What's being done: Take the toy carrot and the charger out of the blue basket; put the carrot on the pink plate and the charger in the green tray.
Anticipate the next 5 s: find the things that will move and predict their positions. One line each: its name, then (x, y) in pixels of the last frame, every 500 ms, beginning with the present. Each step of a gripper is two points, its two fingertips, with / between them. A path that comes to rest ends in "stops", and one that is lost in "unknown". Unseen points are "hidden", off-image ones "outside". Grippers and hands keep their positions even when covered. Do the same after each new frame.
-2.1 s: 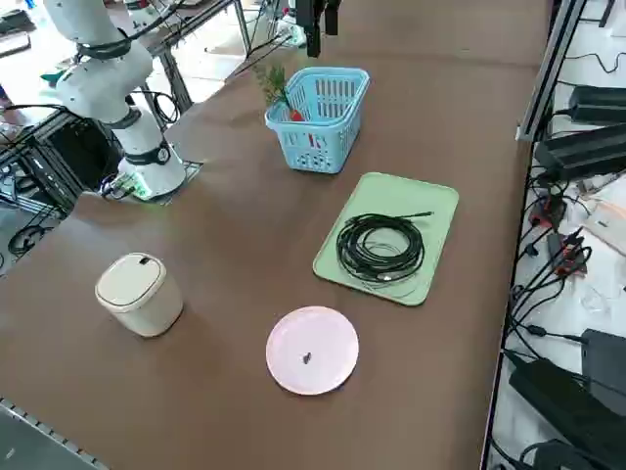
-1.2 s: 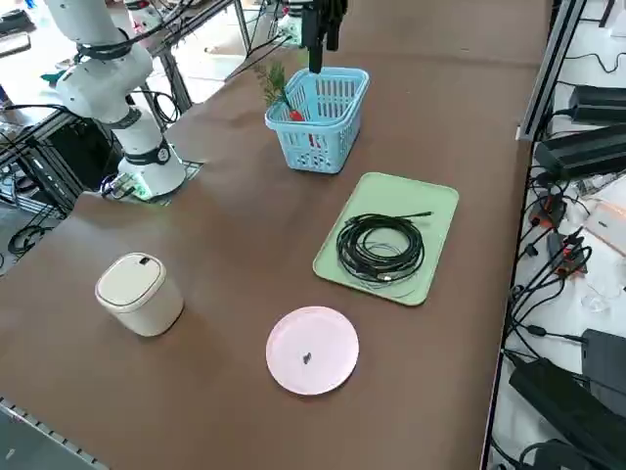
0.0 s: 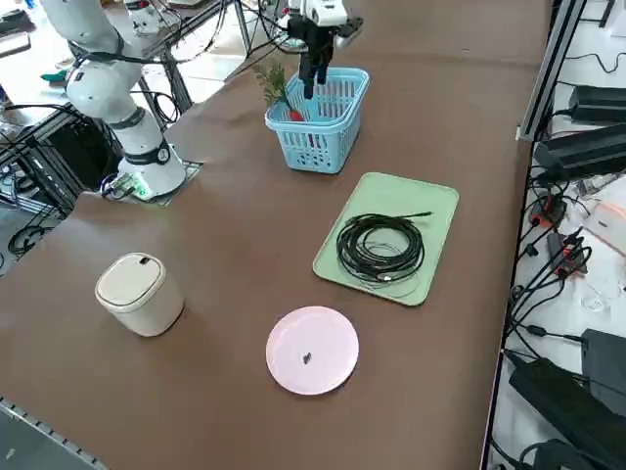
toy carrot with green leaves: (288, 106) (288, 106) (288, 106) (288, 106) (288, 106) (288, 106) (288, 106) (288, 105) (290, 102) (292, 97) (295, 79)
gripper: (309, 98)/(322, 84) (307, 113)/(320, 99) (303, 120)/(316, 108) (296, 128)/(311, 116) (294, 130)/(309, 119) (294, 133)/(310, 122) (293, 134)/(309, 124) (293, 137)/(306, 128) (298, 136)/(302, 134) (304, 131)/(306, 129) (305, 115)/(308, 114)

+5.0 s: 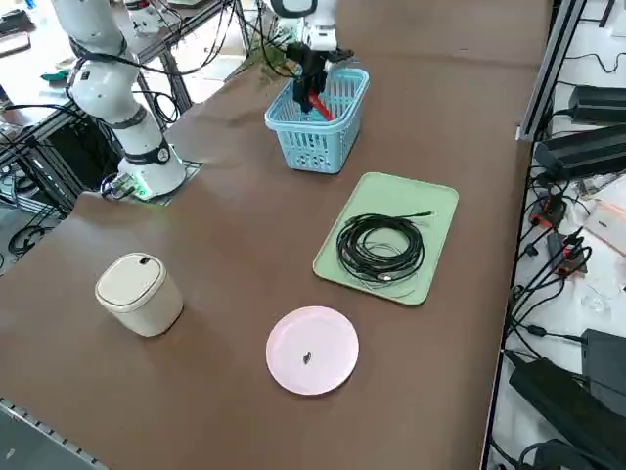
toy carrot with green leaves: (295, 79) (301, 60) (290, 59) (273, 65) (260, 132) (256, 192) (255, 249) (254, 290) (256, 313) (264, 328) (272, 343)
gripper: (305, 115)/(308, 114) (307, 93)/(311, 91) (301, 89)/(304, 88) (282, 108)/(286, 105) (275, 163)/(279, 159) (275, 253)/(278, 247) (285, 291)/(289, 285) (284, 319)/(287, 312) (287, 334)/(290, 326) (293, 341)/(297, 330) (291, 351)/(302, 322)

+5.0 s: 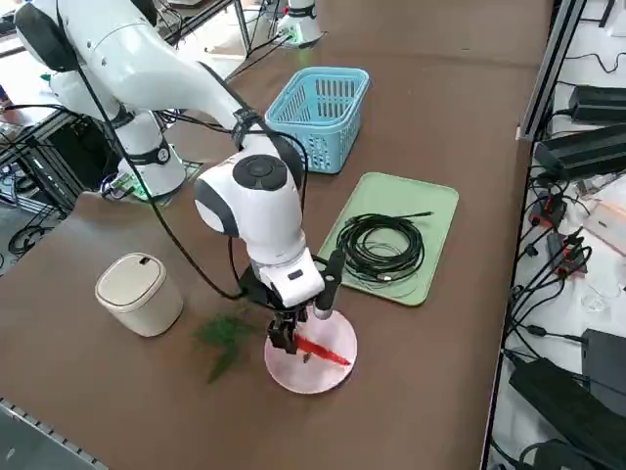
gripper: (291, 351)/(302, 322) (291, 352)/(303, 319) (300, 336)/(312, 300) (294, 242)/(311, 208) (308, 109)/(325, 91) (313, 70)/(326, 54) (316, 85)/(328, 71) (318, 97)/(330, 82) (325, 116)/(336, 100) (331, 131)/(340, 113) (333, 136)/(342, 118)

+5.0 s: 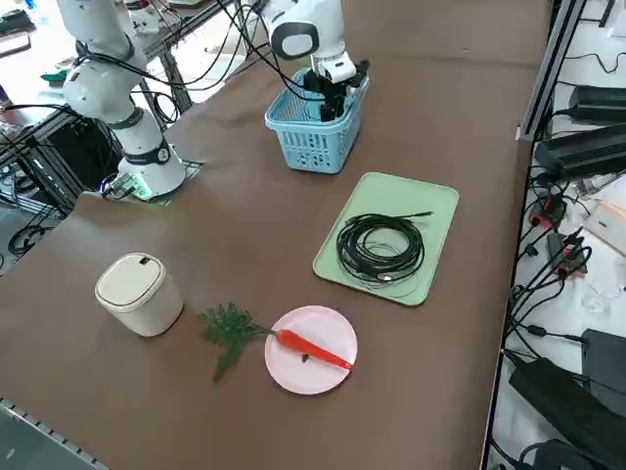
charger with white cable: hidden hidden hidden hidden hidden (321, 116) (312, 93) (303, 61) (323, 70) (343, 80) (360, 104)
gripper: (333, 136)/(342, 118) (335, 140)/(343, 122) (339, 142)/(343, 130) (341, 139)/(342, 137) (342, 134)/(342, 134) (328, 117)/(329, 117) (306, 82)/(306, 82) (302, 31)/(302, 30) (322, 15)/(322, 15) (340, 49)/(340, 49) (365, 94)/(365, 94)

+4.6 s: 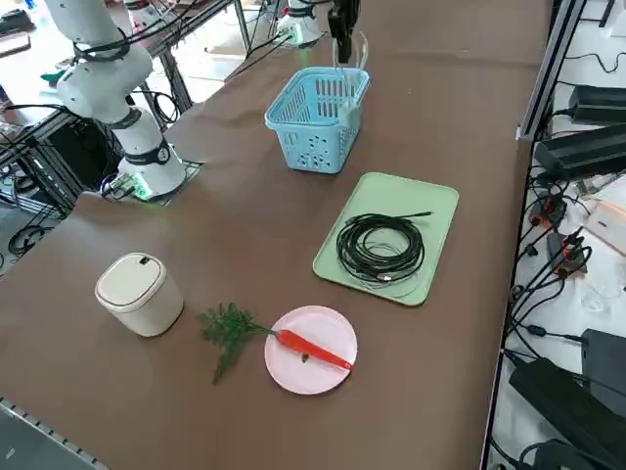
charger with white cable: (348, 82) (364, 111) (380, 139) (389, 156) (391, 162) (392, 167) (391, 187) (390, 207) (389, 217) stops
gripper: (345, 60)/(345, 60) (370, 104)/(370, 103) (383, 121)/(383, 121) (387, 139)/(388, 138) (388, 145)/(388, 145) (389, 154)/(389, 153) (388, 163)/(390, 156) (386, 167)/(392, 146) (396, 160)/(402, 135) (387, 122)/(397, 98) (332, 72)/(349, 50)

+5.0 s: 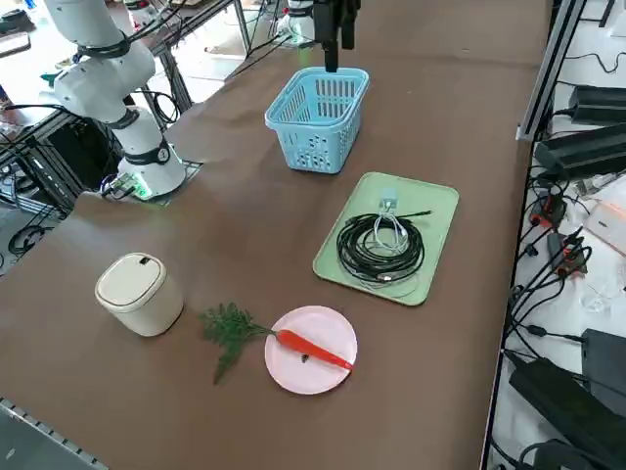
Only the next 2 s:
gripper: (332, 72)/(349, 50) (307, 60)/(327, 39) (309, 68)/(330, 47) (319, 74)/(339, 52) (317, 84)/(339, 62)

